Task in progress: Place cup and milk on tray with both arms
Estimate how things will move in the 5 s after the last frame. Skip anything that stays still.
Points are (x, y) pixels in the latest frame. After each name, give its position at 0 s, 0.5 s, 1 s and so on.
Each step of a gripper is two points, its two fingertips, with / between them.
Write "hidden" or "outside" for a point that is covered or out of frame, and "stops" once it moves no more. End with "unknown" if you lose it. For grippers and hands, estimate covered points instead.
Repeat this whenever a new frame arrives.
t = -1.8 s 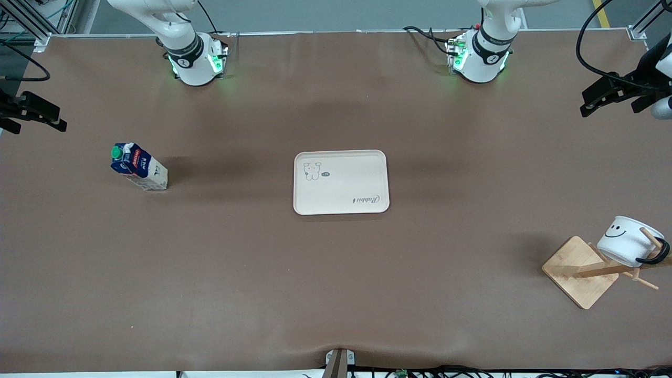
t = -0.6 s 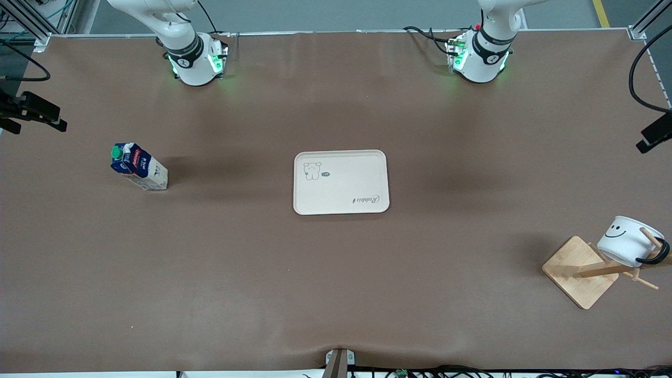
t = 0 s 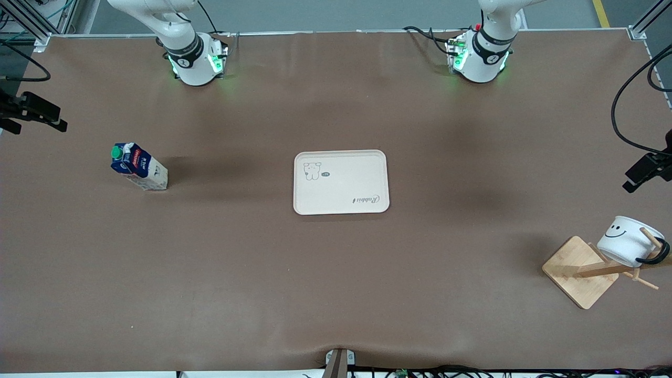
white smiley mug: (631, 240) (631, 240) (631, 240) (631, 240) (631, 240) (633, 239) (635, 237) (635, 232) (629, 220) (601, 210) (544, 203)
robot's left gripper: (628, 190)/(662, 179) (619, 210)/(651, 201) (613, 227)/(640, 221) (622, 229)/(640, 226) (623, 229)/(638, 226) (625, 230)/(633, 228) (623, 230)/(625, 229) (621, 223)/(624, 223) (618, 208)/(621, 208) (598, 196)/(601, 196) (541, 189)/(544, 189)
robot's right gripper: (21, 130)/(64, 128) (21, 130)/(64, 128) (21, 130)/(64, 128) (31, 137)/(72, 135) (37, 143)/(78, 141) (37, 143)/(78, 140) (38, 143)/(78, 140) (38, 143)/(78, 140) (38, 143)/(78, 140) (38, 142)/(78, 140) (45, 145)/(84, 143)

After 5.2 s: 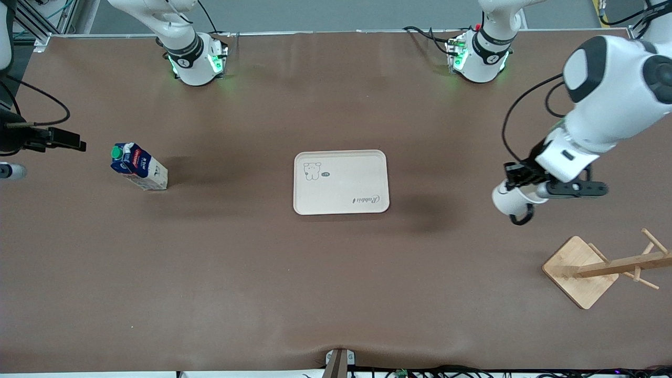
white smiley mug: (518, 200) hidden hidden (372, 169) stops
blue and white milk carton: (140, 167) (140, 167) (140, 167) (140, 167) (140, 167) (136, 164) (132, 159) (170, 159) (228, 161) (286, 163) (310, 165)
robot's left gripper: (507, 187)/(510, 187) (441, 176)/(443, 175) (390, 166)/(392, 165) (365, 171)/(367, 170) (361, 175)/(362, 174) (355, 183)/(367, 173) (368, 202)/(391, 181) (432, 216)/(460, 196) (486, 213)/(519, 194) (522, 197)/(560, 182) (576, 148)/(621, 139)
robot's right gripper: (46, 149)/(84, 148) (74, 158)/(107, 159) (96, 164)/(126, 164) (101, 156)/(131, 154) (110, 157)/(139, 154) (119, 160)/(138, 159) (114, 153)/(130, 151) (135, 146)/(155, 144) (237, 154)/(256, 153) (292, 160)/(310, 159) (302, 162)/(318, 161)

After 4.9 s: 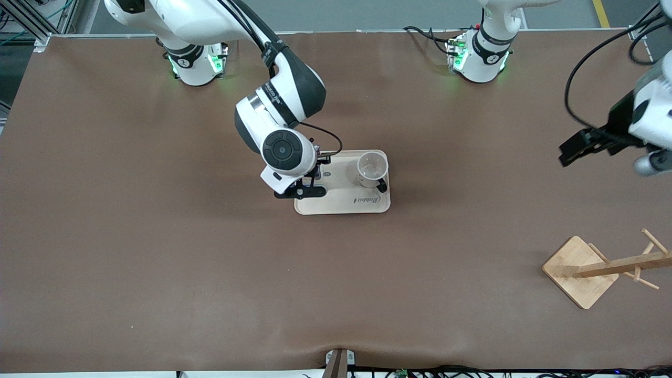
robot's left gripper: (564, 162)/(606, 152) (587, 122)/(635, 116) (587, 117)/(634, 112) (585, 118)/(633, 113) (584, 122)/(630, 117) (588, 122)/(635, 116) (588, 121)/(634, 115) stops
robot's right gripper: (300, 162)/(317, 161) (312, 166)/(328, 165) (310, 163)/(325, 162) (309, 162)/(325, 161) (302, 163)/(332, 160) (303, 162)/(334, 160) (293, 166)/(327, 164) (235, 168)/(273, 172) (160, 150)/(202, 158) (73, 137)/(115, 138) (16, 134)/(60, 133)

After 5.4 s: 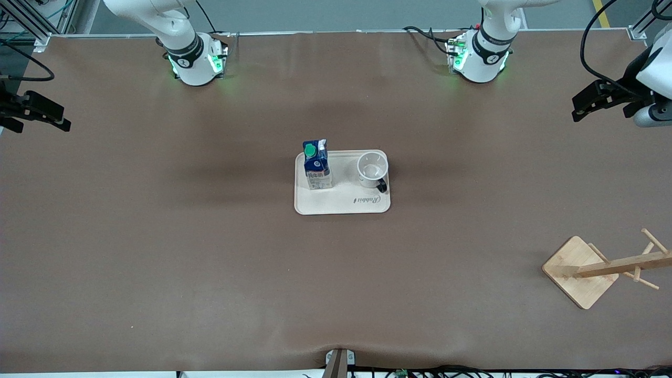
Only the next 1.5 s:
robot's left gripper: (576, 118)/(623, 114) (573, 117)/(618, 114) (573, 121)/(619, 119) (572, 129)/(618, 127)

